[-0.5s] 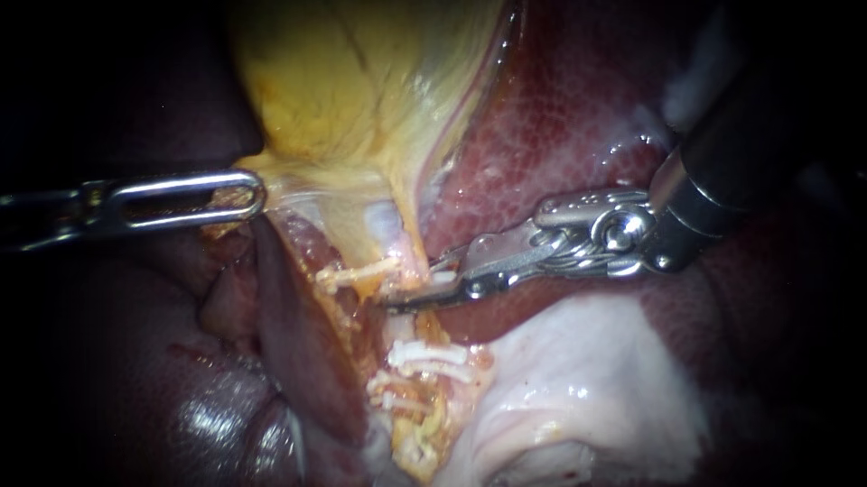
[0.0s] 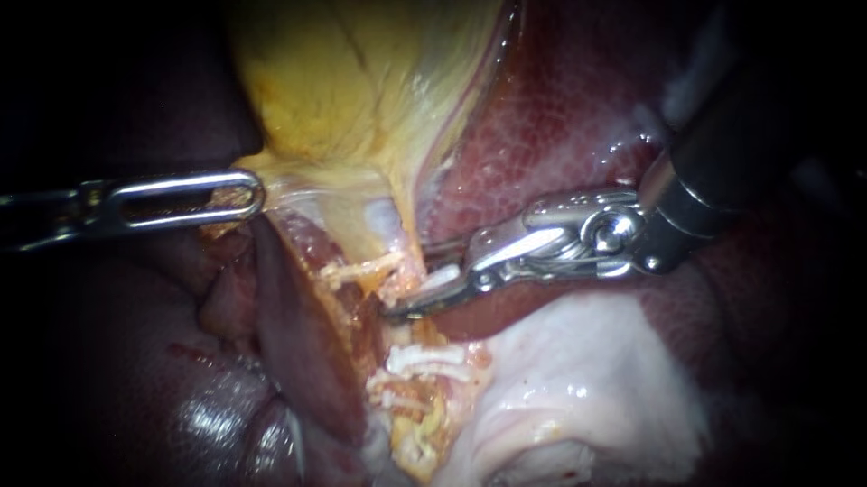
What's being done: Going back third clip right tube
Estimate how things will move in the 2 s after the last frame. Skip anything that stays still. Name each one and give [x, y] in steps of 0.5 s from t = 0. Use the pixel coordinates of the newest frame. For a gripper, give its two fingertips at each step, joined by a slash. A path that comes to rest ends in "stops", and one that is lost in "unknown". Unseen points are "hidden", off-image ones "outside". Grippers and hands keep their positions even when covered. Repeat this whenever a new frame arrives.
white surgical clip: [423, 285] [423, 287] [423, 288] [438, 292] [453, 295]
yellow gallbladder: [368, 97] [368, 97] [367, 97] [385, 97] [402, 97]
left gripper: [263, 191]/[257, 200] [261, 192]/[256, 202] [260, 193]/[255, 203] [314, 210]/[308, 220] [367, 226]/[362, 238]
right gripper: [394, 265]/[382, 315] [438, 264]/[429, 324] [481, 262]/[475, 333] [504, 250]/[501, 327] [526, 238]/[527, 320]

